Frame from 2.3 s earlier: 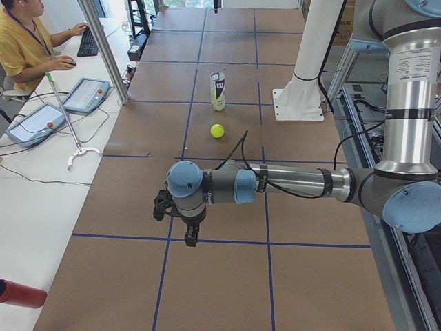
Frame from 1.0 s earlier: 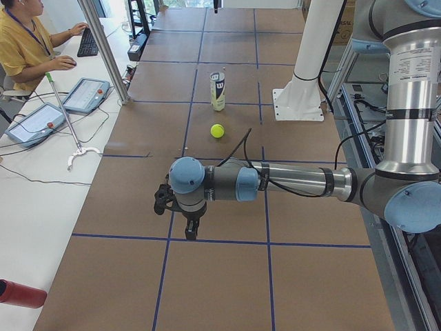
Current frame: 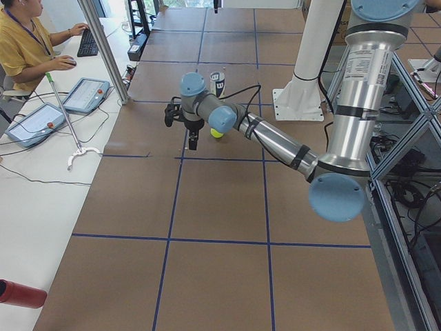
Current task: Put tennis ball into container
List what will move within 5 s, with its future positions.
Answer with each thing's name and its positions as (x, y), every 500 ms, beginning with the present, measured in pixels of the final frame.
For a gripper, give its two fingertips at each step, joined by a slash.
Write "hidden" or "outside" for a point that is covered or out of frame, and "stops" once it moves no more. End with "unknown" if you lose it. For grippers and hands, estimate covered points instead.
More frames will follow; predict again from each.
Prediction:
yellow tennis ball: (217, 131) (217, 131) (217, 131) (217, 131) (217, 131) (216, 130) (213, 122) (209, 114) (211, 85) (214, 67) (214, 70)
robot's left gripper: (196, 142)/(198, 125) (207, 131)/(207, 117) (215, 134)/(214, 122) (217, 137)/(216, 125) (219, 137)/(217, 125) (219, 138)/(218, 127) (217, 138)/(216, 129) (209, 117)/(208, 108) (216, 84)/(211, 75) (219, 73)/(211, 67) (218, 78)/(210, 72)

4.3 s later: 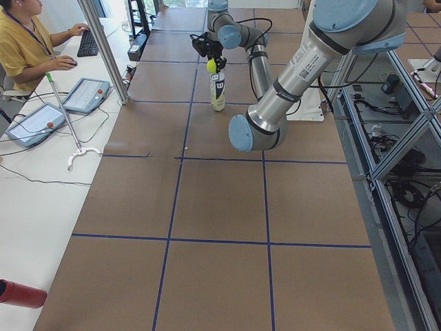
yellow tennis ball: (214, 66) (214, 69) (214, 71) (215, 74) (216, 78) stops
robot's left gripper: (218, 72)/(211, 65) (218, 77)/(210, 71) (218, 78)/(210, 72) (219, 78)/(211, 72) (222, 78)/(210, 70) (221, 82)/(211, 73) (208, 98)/(204, 86) (188, 153)/(192, 138) (178, 231)/(187, 209) (180, 261)/(189, 236) (193, 257)/(199, 231)

